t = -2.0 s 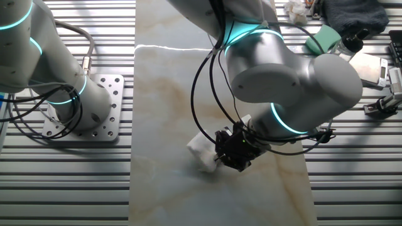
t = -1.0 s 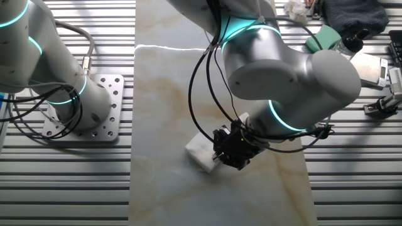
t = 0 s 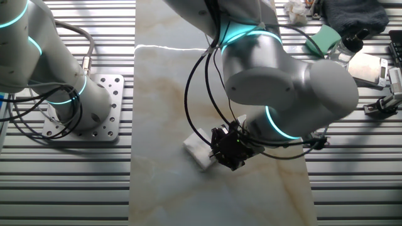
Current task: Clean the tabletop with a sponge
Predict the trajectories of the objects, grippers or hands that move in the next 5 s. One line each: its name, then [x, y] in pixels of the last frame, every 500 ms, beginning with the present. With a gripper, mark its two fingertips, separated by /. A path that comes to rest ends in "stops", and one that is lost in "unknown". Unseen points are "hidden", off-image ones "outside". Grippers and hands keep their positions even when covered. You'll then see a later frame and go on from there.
white sponge: [202, 149] [202, 146] [202, 144] [203, 143] [205, 142] [207, 138] [212, 134] [217, 129] [222, 124] [229, 122] [235, 122]
gripper: [212, 157]/[212, 157] [210, 154]/[210, 154] [211, 152]/[211, 152] [211, 153]/[211, 153] [214, 150]/[214, 150] [217, 146]/[217, 146] [222, 140]/[222, 140] [226, 135]/[226, 135] [231, 131]/[231, 131] [240, 130]/[240, 130] [246, 129]/[246, 129]

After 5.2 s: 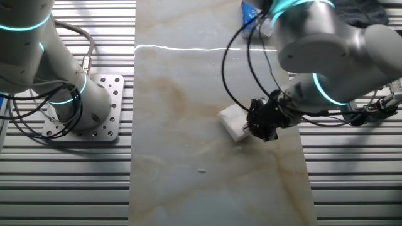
white sponge: [236, 122] [233, 127] [224, 131] [214, 134] [209, 136] [203, 138] [198, 141] [195, 141] [196, 142] stops
gripper: [246, 130]/[246, 130] [243, 133]/[243, 133] [233, 137]/[233, 137] [223, 139]/[223, 139] [217, 144]/[217, 144] [212, 145]/[212, 145] [207, 148]/[207, 148] [204, 148]/[204, 148] [205, 150]/[205, 150] stops

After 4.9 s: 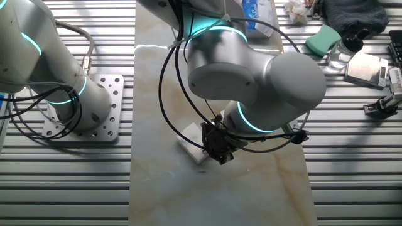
white sponge: [196, 143] [206, 149] [205, 149] [204, 151] [204, 151] [204, 151] [204, 151] [204, 151] [204, 151] [205, 151] [208, 153]
gripper: [206, 151]/[206, 151] [215, 158]/[215, 158] [215, 159]/[215, 159] [216, 158]/[216, 159] [216, 156]/[220, 161] [214, 153]/[218, 159] [209, 152]/[210, 152] [208, 152]/[208, 152] [208, 153]/[208, 153] [211, 153]/[211, 153] [215, 155]/[215, 155]

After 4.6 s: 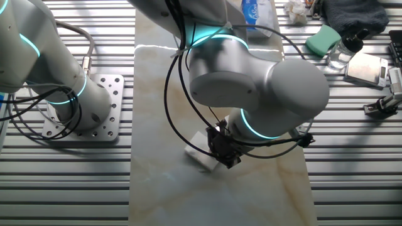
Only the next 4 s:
white sponge: [205, 151] [209, 154] [212, 156] [216, 156] [220, 157] stops
gripper: [212, 154]/[212, 154] [216, 156]/[216, 156] [223, 159]/[223, 159] [238, 163]/[238, 163] [252, 160]/[252, 160] [265, 146]/[265, 146] [263, 128]/[263, 128] [257, 103]/[257, 103] [257, 99]/[257, 99]

